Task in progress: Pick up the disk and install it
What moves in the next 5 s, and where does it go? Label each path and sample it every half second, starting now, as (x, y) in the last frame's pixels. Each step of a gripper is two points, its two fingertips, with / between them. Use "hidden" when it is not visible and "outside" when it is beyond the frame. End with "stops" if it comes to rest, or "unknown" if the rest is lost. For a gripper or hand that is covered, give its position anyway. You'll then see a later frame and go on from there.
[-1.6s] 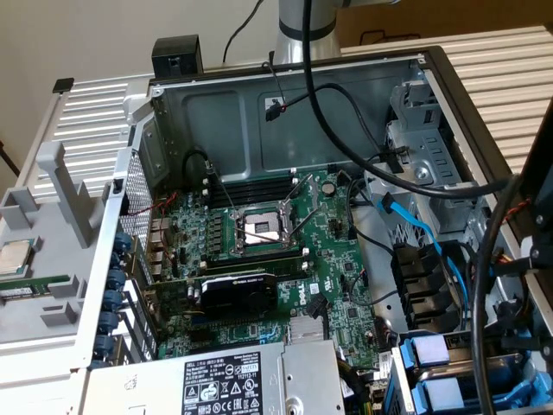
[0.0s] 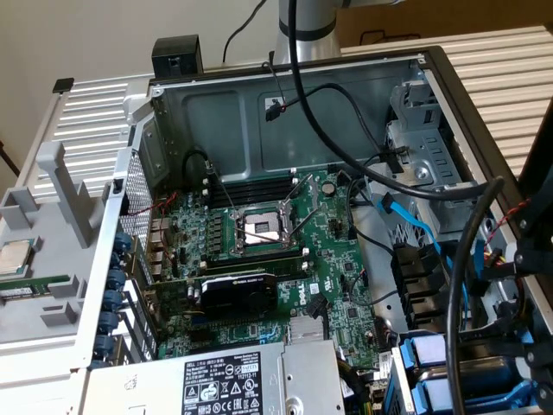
black two-finger gripper: (474, 275)/(478, 347) (475, 278)/(479, 350) (476, 281)/(480, 353) (477, 284)/(481, 357) (478, 285)/(482, 359) (479, 289)/(483, 355) (480, 294)/(484, 350) (481, 298)/(485, 348) (483, 299)/(487, 347) (486, 298)/(490, 346) (489, 298)/(493, 346)

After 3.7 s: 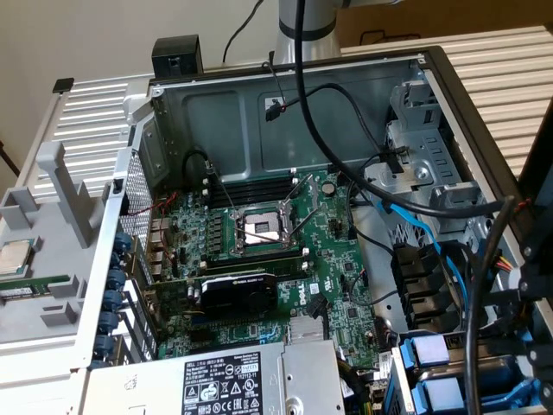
black two-finger gripper: (481, 299)/(485, 347) (484, 299)/(488, 346) (487, 298)/(491, 346) (490, 298)/(494, 346) (493, 298)/(497, 346) (496, 299)/(501, 345) (499, 300)/(504, 345) stops

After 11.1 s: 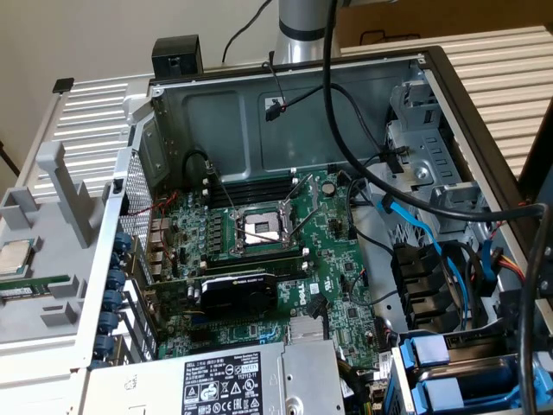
black two-finger gripper: (499, 296)/(505, 342) (499, 296)/(505, 342) (498, 296)/(504, 342) (494, 296)/(500, 342) (492, 296)/(498, 342) (491, 296)/(497, 342) (490, 297)/(495, 342) (489, 297)/(494, 342) (489, 303)/(493, 336) (487, 307)/(491, 332) (486, 309)/(489, 331)

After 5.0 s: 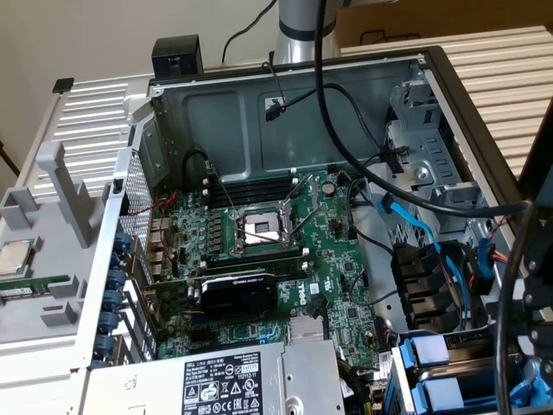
blue drive cable connector: (485, 259) (482, 260) (479, 260) (478, 260) (477, 259) (476, 259) (480, 261) (481, 263) (481, 265) (482, 267) (485, 272)

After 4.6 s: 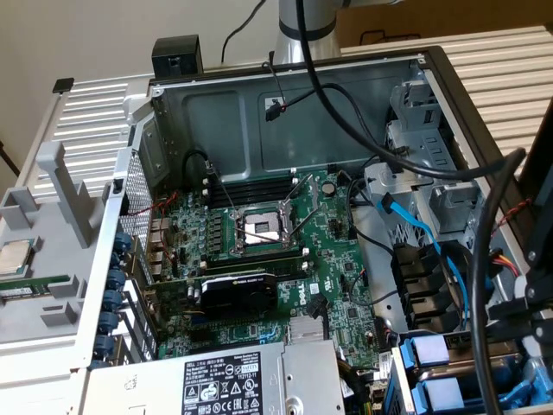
blue drive cable connector: (482, 268) (486, 273) (488, 277) (490, 279) (490, 279) (489, 278) (487, 276) (485, 274) (484, 272) (482, 270) (481, 268)
black two-finger gripper: (485, 315)/(486, 333) (485, 317)/(486, 334) (483, 323)/(485, 337) (480, 327)/(483, 339) (478, 329)/(480, 340) (477, 328)/(480, 339) (477, 326)/(481, 338) (477, 324)/(482, 336) (477, 322)/(483, 335) (477, 318)/(483, 332) (477, 313)/(484, 327)

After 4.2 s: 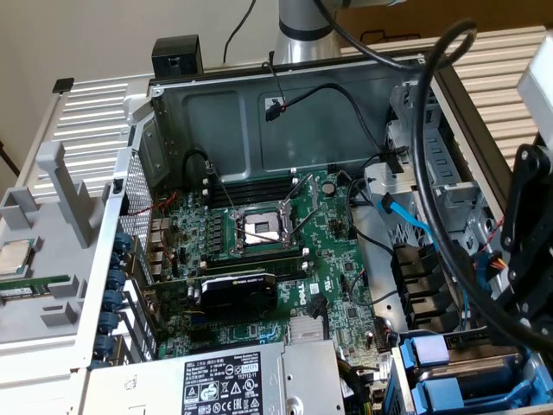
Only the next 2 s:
black two-finger gripper: (477, 322)/(483, 335) (477, 316)/(484, 330) (477, 311)/(484, 325) (477, 305)/(485, 320) (477, 299)/(485, 316)

